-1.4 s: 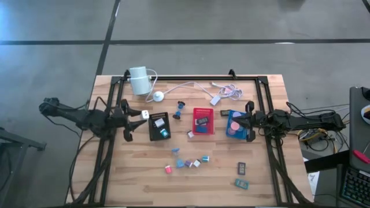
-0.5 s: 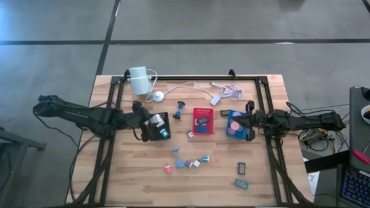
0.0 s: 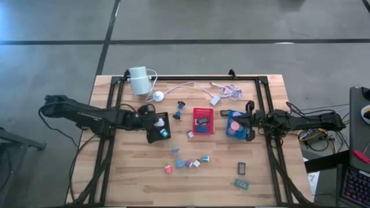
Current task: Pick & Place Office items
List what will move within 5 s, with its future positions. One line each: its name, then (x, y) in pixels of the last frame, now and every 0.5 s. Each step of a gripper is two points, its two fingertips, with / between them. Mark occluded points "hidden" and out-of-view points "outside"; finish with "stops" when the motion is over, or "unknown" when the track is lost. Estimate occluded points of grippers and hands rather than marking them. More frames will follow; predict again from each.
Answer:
robot's left gripper: (159, 120)/(161, 126) (159, 124)/(161, 130) (160, 123)/(162, 130) (162, 120)/(165, 131) (165, 118)/(165, 119) (156, 115)/(156, 115) (151, 117)/(151, 117) (149, 119)/(149, 119) (151, 121)/(151, 121) (166, 129)/(165, 131) (178, 145)/(173, 153)

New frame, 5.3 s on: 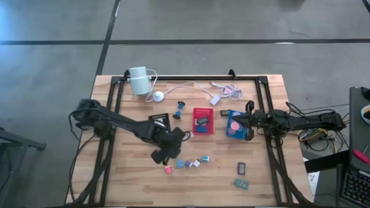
light blue hourglass: (177, 158) (177, 158) (177, 158) (178, 158) (177, 157) (170, 148) (164, 139) (158, 130) (154, 125) (152, 120) (157, 117)
robot's left gripper: (180, 145)/(172, 153) (181, 146)/(172, 151) (181, 148)/(172, 153) (179, 150)/(172, 153) (177, 152)/(170, 155) (178, 150)/(172, 155) (171, 140)/(167, 149) (158, 126)/(157, 135) (153, 121)/(153, 129) (152, 118)/(153, 126) (155, 114)/(156, 122)

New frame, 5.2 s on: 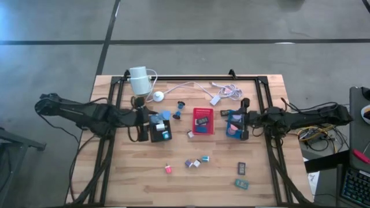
light blue hourglass: (160, 117) (172, 120) (181, 122) (183, 121) (183, 121) (183, 121) (183, 122) (184, 122) (192, 122) (204, 122) (213, 121)
robot's left gripper: (158, 113)/(159, 122) (170, 115)/(170, 124) (177, 117)/(177, 125) (178, 115)/(178, 124) (178, 116)/(178, 124) (177, 116)/(177, 124) (178, 116)/(177, 125) (176, 113)/(176, 126) (164, 115)/(165, 124) (157, 119)/(157, 119) (155, 120)/(155, 120)
robot's right gripper: (225, 120)/(225, 114) (213, 124)/(213, 110) (200, 127)/(199, 112) (193, 131)/(191, 115) (188, 131)/(185, 117) (188, 127)/(186, 117) (187, 126)/(187, 118) (188, 127)/(187, 119) (197, 127)/(196, 118) (210, 126)/(209, 118) (218, 125)/(217, 117)

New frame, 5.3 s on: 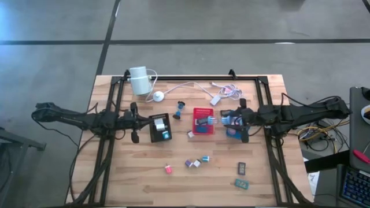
light blue hourglass: (219, 120) (238, 126) (242, 130) (241, 133) (240, 133) (240, 133) (240, 133) (239, 132) hidden hidden hidden
robot's right gripper: (225, 125)/(224, 117) (239, 130)/(239, 122) (246, 134)/(247, 126) (245, 135)/(247, 128) (243, 136)/(246, 129) (243, 138)/(245, 131) (242, 137)/(245, 130) (243, 138)/(245, 131) (241, 137)/(243, 130) stops

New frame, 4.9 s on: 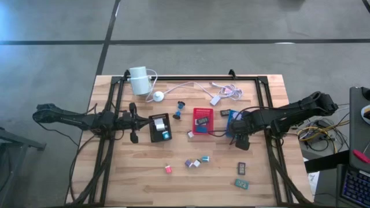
robot's right gripper: (239, 138)/(241, 131) (238, 137)/(240, 130) (239, 136)/(240, 129) (238, 138)/(241, 127) (237, 136)/(239, 126) (242, 139)/(248, 130) (243, 141)/(251, 132) stops

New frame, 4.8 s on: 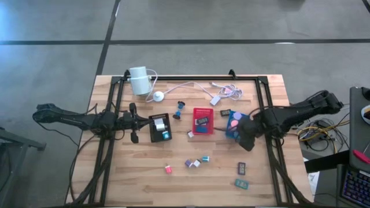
robot's right gripper: (246, 139)/(249, 134) (244, 138)/(247, 132) (241, 137)/(243, 131) (237, 136)/(237, 129) (236, 135)/(238, 125) (224, 123)/(226, 113) (233, 116)/(233, 113) (241, 119)/(241, 119) (236, 121)/(236, 121) stops

